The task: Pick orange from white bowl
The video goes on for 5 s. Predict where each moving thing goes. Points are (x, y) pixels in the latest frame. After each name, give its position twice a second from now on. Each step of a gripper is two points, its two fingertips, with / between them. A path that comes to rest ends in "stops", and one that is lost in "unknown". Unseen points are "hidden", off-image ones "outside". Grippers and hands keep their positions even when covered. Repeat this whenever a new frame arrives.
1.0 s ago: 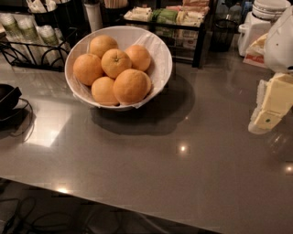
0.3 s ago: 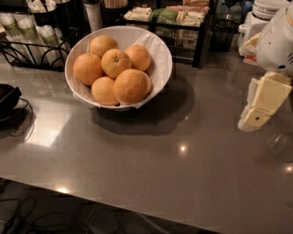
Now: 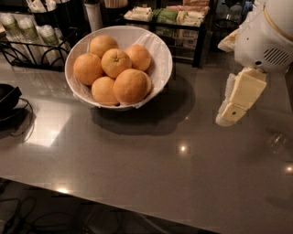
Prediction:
white robot gripper with cream fingers: (221, 122)/(219, 46) (215, 124)/(215, 48) (195, 127)/(200, 54) (177, 124)/(185, 54) (158, 121)/(170, 53) (142, 119)/(158, 52) (134, 117)/(151, 49) (132, 112)/(146, 56) (130, 106)/(141, 63) (131, 109)/(144, 57) (129, 101)/(143, 53)

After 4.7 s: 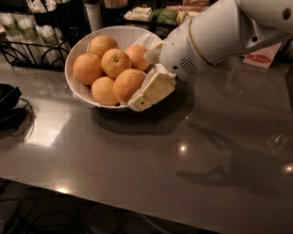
large orange: (131, 87) (131, 87) (131, 87) (131, 87) (131, 87) (131, 87) (131, 87) (130, 87) (130, 87) (131, 86) (139, 77)
white robot gripper with cream fingers: (130, 107)/(144, 57) (128, 98)/(142, 51) (128, 96)/(142, 49) (127, 97)/(142, 52) (126, 99)/(141, 57) (122, 102)/(137, 62) (119, 106)/(134, 67) (118, 106)/(132, 67) (118, 104)/(131, 68) (119, 101)/(132, 68) (125, 92)/(141, 58)

